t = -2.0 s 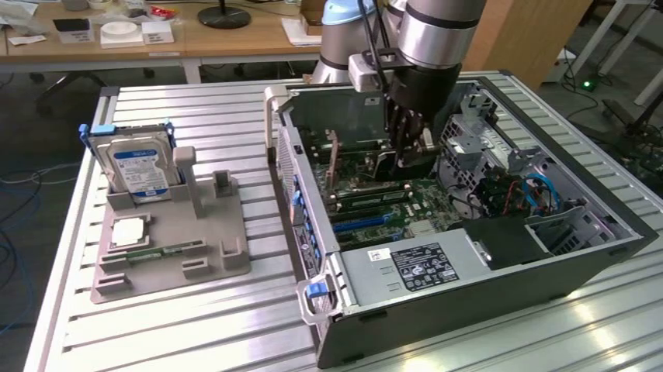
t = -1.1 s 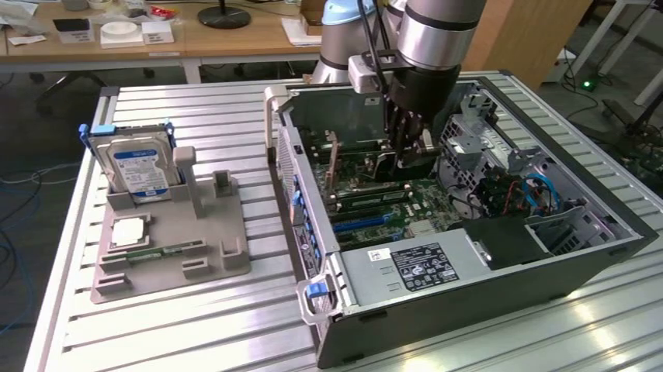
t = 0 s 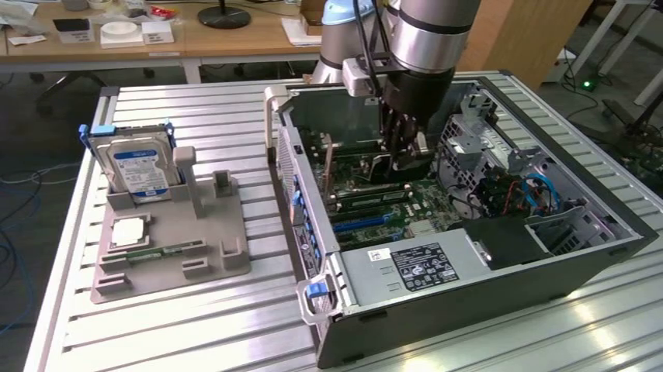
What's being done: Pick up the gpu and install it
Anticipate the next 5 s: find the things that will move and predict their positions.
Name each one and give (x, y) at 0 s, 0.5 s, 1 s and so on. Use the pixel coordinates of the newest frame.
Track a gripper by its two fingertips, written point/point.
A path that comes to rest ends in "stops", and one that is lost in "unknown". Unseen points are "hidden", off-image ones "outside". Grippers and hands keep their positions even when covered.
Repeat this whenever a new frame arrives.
graphics card: (378, 172) (377, 174) (376, 177) (375, 180) (374, 183) (374, 185) (373, 187) (372, 190) (372, 193) (370, 196) (369, 199)
gripper: (388, 169)/(392, 177) (387, 171)/(391, 180) (386, 174)/(390, 183) (386, 178)/(390, 186) (385, 180)/(389, 189) (384, 182)/(388, 190) (383, 185)/(387, 194) (382, 187)/(386, 196) (382, 190)/(386, 198) (381, 194)/(384, 202) (379, 197)/(383, 205)

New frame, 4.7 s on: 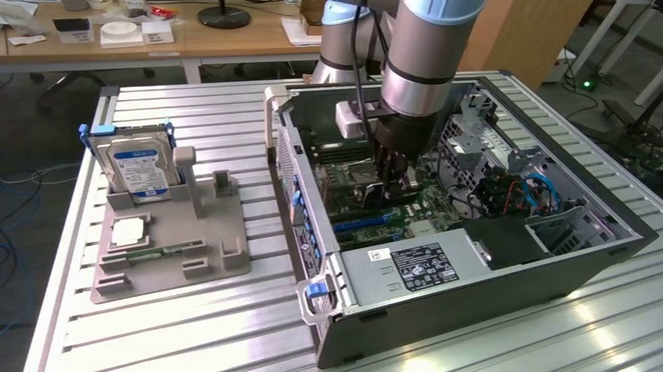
graphics card: (370, 197) (369, 200) (368, 202) (367, 204) (365, 206) stops
gripper: (380, 195)/(384, 203) (379, 198)/(382, 206) (379, 200)/(382, 208) (376, 201)/(380, 210) (375, 203)/(379, 211) (373, 205)/(376, 213) stops

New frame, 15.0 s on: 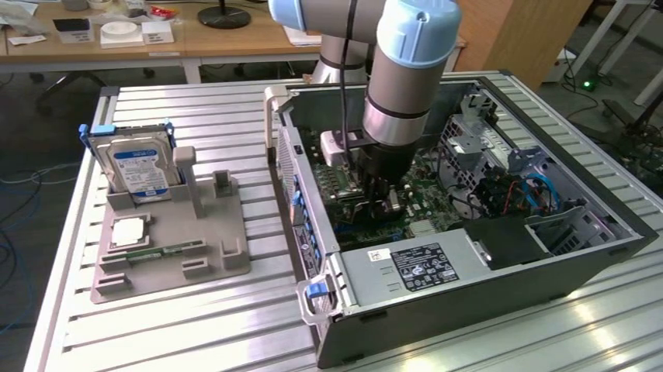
gripper: (366, 214)/(370, 222) (366, 210)/(371, 222) (369, 202)/(374, 214) (371, 195)/(376, 207) (371, 195)/(376, 205) (373, 199)/(373, 199) stops

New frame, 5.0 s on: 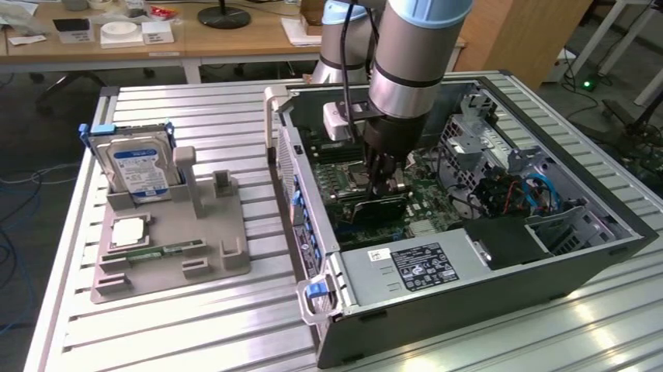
gripper: (372, 197)/(372, 198) (367, 197)/(367, 198) (367, 192)/(367, 192) (365, 190)/(365, 190) (357, 191)/(357, 192) (349, 192)/(349, 193) (343, 194)/(343, 194) (339, 194)/(339, 194) (338, 193)/(338, 193) (335, 193)/(335, 194) (331, 194)/(332, 194)

